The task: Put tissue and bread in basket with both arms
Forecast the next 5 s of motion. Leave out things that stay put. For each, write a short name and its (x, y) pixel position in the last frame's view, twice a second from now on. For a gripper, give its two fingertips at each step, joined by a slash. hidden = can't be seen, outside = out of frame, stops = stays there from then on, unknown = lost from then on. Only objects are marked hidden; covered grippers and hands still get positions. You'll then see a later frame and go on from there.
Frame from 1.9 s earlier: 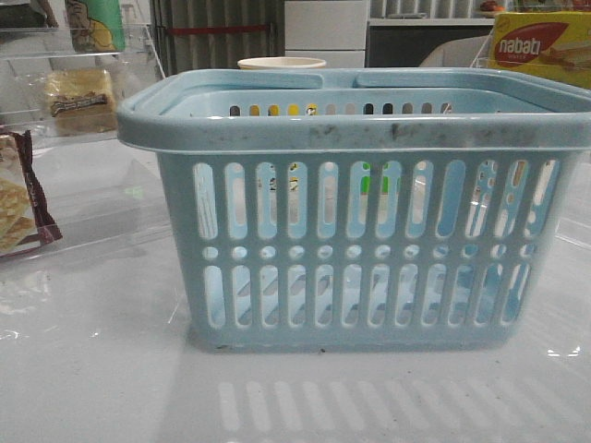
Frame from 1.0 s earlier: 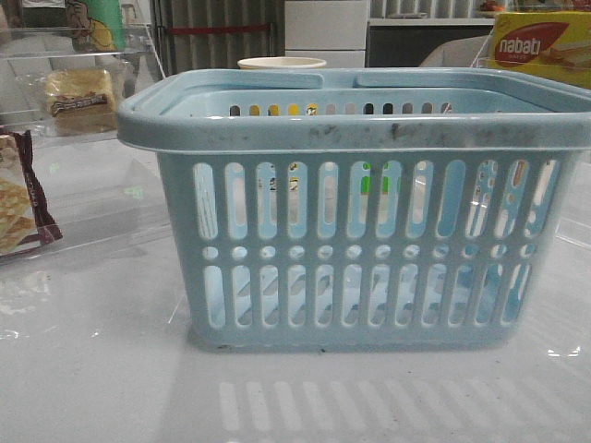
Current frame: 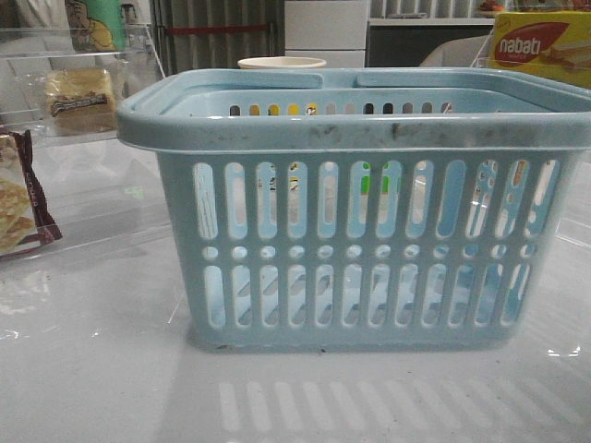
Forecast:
black tissue pack: hidden hidden hidden hidden hidden hidden hidden hidden hidden (397, 66) (430, 199)
right gripper: outside outside outside outside outside outside outside outside outside (388, 57)/(428, 66) (373, 108)/(420, 108)

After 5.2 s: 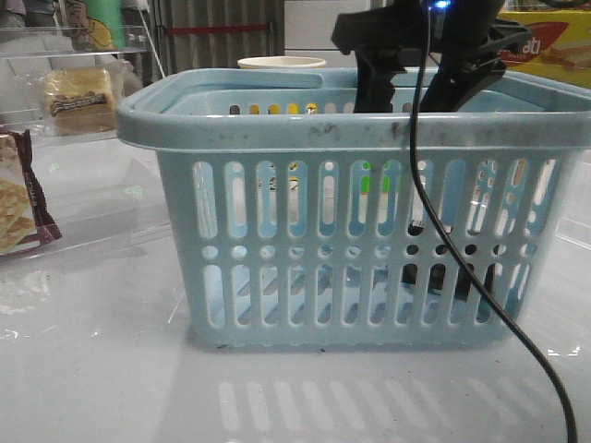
black tissue pack: (446, 262) (444, 278) (443, 294) stops
bread in clear wrapper: (80, 100) (80, 100) (80, 100) (80, 100) (80, 100) (80, 100) (80, 100) (78, 100) hidden hidden (342, 75)
left gripper: outside outside outside outside outside outside (16, 95)/(78, 86) (39, 105)/(64, 101) outside outside outside

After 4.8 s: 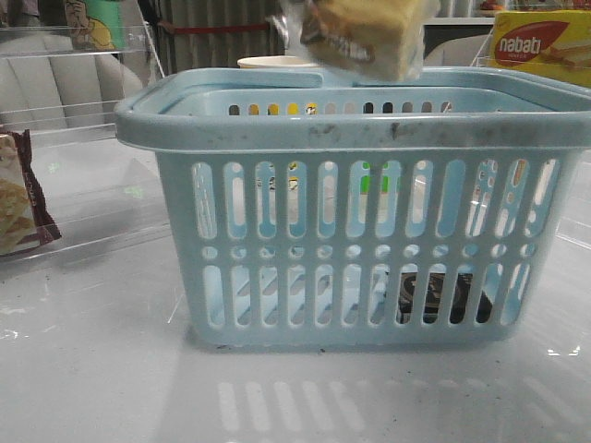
bread in clear wrapper: (360, 30) (317, 137) (275, 243) (266, 264) stops

